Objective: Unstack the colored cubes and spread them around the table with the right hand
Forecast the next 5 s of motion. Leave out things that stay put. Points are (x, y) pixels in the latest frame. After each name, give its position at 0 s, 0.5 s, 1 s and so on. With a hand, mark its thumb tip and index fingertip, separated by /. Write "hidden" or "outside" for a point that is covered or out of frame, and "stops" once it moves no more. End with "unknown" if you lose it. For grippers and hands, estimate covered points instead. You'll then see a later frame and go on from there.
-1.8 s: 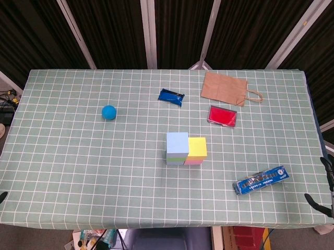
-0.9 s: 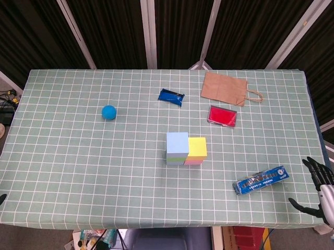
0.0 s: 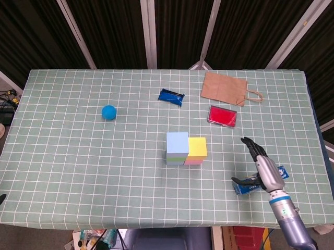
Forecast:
yellow cube: (197, 149) (197, 149) (197, 149) (196, 150) (197, 149) (213, 135) (241, 116) (246, 118) (246, 122) stops
right robot hand: (232, 178)/(241, 139) (212, 171)/(220, 133) (196, 165)/(204, 128) (190, 163)/(197, 131) (190, 159)/(197, 135) (205, 144)/(216, 124) (233, 125)/(246, 106) (240, 127)/(253, 102) (231, 136)/(241, 104) (223, 156)/(225, 118) (210, 164)/(206, 123)

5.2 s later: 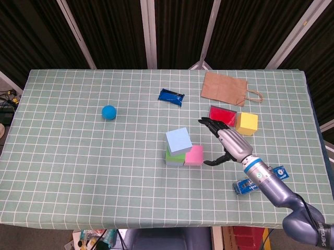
light blue cube: (178, 142) (178, 142) (178, 142) (178, 141) (178, 125) (167, 117) (145, 118) stops
green cube: (176, 150) (176, 150) (176, 150) (176, 150) (176, 150) (176, 150) (176, 150) (176, 150) (176, 150) (175, 152) (178, 141)
right robot hand: (204, 162)/(199, 121) (186, 162)/(178, 120) (172, 158)/(164, 121) (168, 152)/(165, 129) (166, 135)/(168, 116) (166, 130)/(169, 104) (171, 141)/(174, 102) (188, 166)/(189, 123) (169, 175)/(171, 134) (166, 166)/(172, 134) (169, 150)/(176, 126)

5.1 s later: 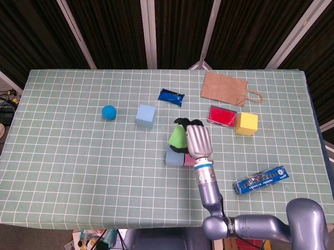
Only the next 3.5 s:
green cube: (180, 137) (193, 118) (191, 102) stops
pink cube: (194, 155) (194, 155) (194, 155) (194, 155) (192, 157) (200, 155) (214, 149) (217, 152)
right robot hand: (170, 146)/(177, 124) (184, 127)/(197, 92) (184, 145)/(192, 108) (190, 170)/(192, 134) (191, 172)/(195, 140) (199, 165)/(206, 137) (213, 158)/(220, 134) (228, 161)/(230, 128)

